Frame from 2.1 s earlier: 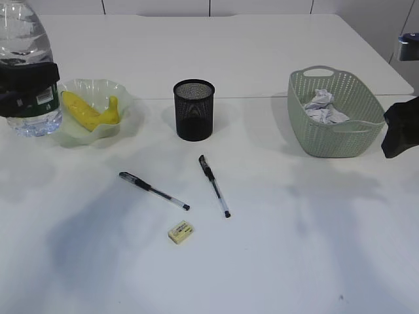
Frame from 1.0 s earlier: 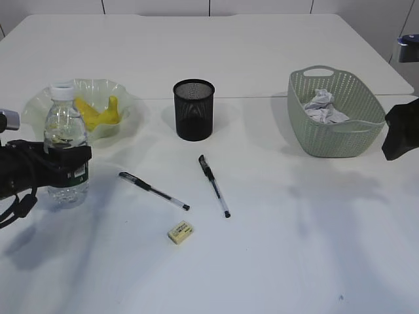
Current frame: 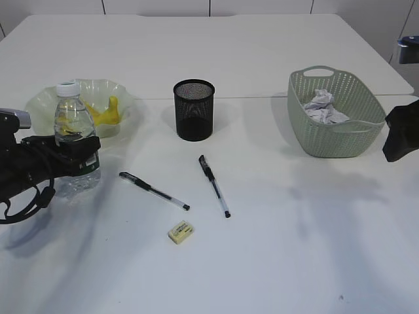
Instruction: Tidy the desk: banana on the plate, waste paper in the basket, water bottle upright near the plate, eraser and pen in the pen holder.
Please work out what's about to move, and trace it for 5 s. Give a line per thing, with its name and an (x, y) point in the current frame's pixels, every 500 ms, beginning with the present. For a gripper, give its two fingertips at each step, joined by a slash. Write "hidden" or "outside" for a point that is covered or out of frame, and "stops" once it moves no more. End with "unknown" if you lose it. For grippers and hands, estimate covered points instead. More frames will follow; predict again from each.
robot's left gripper: (82, 142)/(99, 145) (82, 147)/(105, 153) (77, 133)/(104, 140) (66, 96)/(95, 106) (58, 61)/(87, 75) (48, 33)/(78, 50) outside/(26, 40) outside outside outside outside
robot's right gripper: (393, 156)/outside (393, 157)/outside (393, 157)/outside (393, 157)/outside (394, 159)/outside (395, 161)/outside (396, 162)/outside (396, 162)/outside (396, 163)/outside (390, 169)/outside (346, 158)/(380, 150)

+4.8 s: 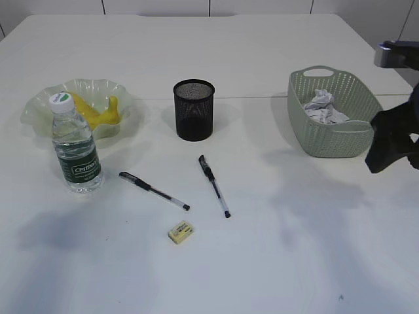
small yellow eraser: (181, 232) (181, 232) (181, 232) (181, 232) (181, 232) (181, 232) (181, 232) (181, 232) (181, 232) (180, 232) (167, 209)
robot's right gripper: (376, 168)/(411, 164) (292, 143)/(324, 132) (217, 149)/(248, 135) (180, 184)/(208, 167) (176, 215)/(203, 196) (172, 235)/(198, 215) (172, 245)/(199, 225) (171, 247)/(195, 229) (165, 240)/(189, 223) (169, 238)/(184, 227) (163, 227)/(177, 217)

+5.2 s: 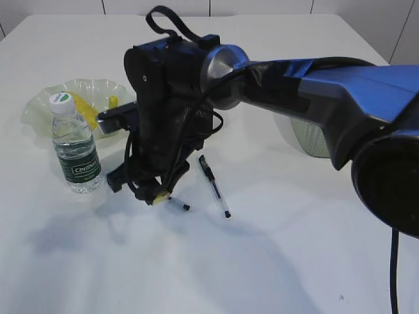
small yellow eraser: (159, 195) (167, 126) (194, 101) hidden (202, 73) (190, 84) (187, 80) hidden (191, 94) (196, 127) (196, 127)
robot's right gripper: (148, 199)/(163, 190) (160, 126)/(174, 120) (184, 99)/(199, 94) (187, 78)/(201, 72) (195, 71)/(208, 66) (188, 88)/(199, 83) (183, 80)/(195, 75) (185, 74)/(196, 68) (183, 74)/(197, 67) (183, 76)/(198, 68) (196, 95)/(212, 88)

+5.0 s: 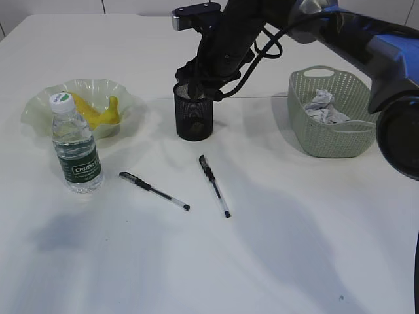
black and clear pen: (215, 186) (215, 186) (215, 186) (215, 186) (215, 186) (215, 186) (215, 186) (215, 186) (215, 186) (215, 184) (221, 166)
robot's right gripper: (194, 94)/(210, 88) (198, 74)/(217, 70) (215, 97)/(235, 92) (208, 144)/(227, 138) (209, 164)/(228, 158) (206, 172)/(224, 166) (202, 173)/(219, 168) (202, 179)/(220, 174) (205, 179)/(216, 176) (209, 178)/(212, 177) (209, 149)/(211, 149)

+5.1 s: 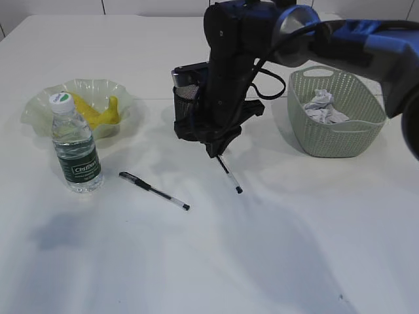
black and clear pen: (222, 162) (244, 159) (244, 126) (217, 67) (204, 48) (202, 44) (203, 39) (202, 54) (199, 69) (194, 87) (191, 99)
robot's right gripper: (213, 152)/(215, 151) (240, 157)/(242, 156) (241, 116)/(243, 115) (215, 62)/(217, 61) (197, 42)/(199, 41) (207, 40)/(209, 39) (204, 33)/(206, 32) (202, 48)/(204, 48) (200, 54)/(204, 53) stops

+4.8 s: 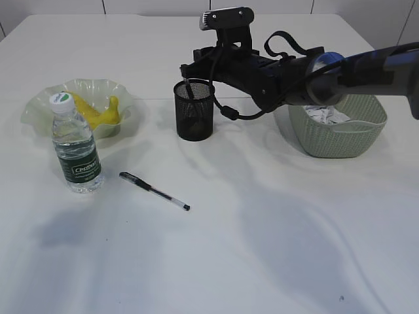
robot's right gripper: (198, 55)/(205, 54) (201, 55)/(209, 54) (195, 44)/(204, 40) (181, 95)/(190, 89) (166, 116)/(175, 111) (159, 130)/(168, 126) (143, 172)/(152, 166) (140, 188)/(156, 176) (144, 190)/(159, 178) (145, 195)/(160, 183) (145, 201)/(160, 188)

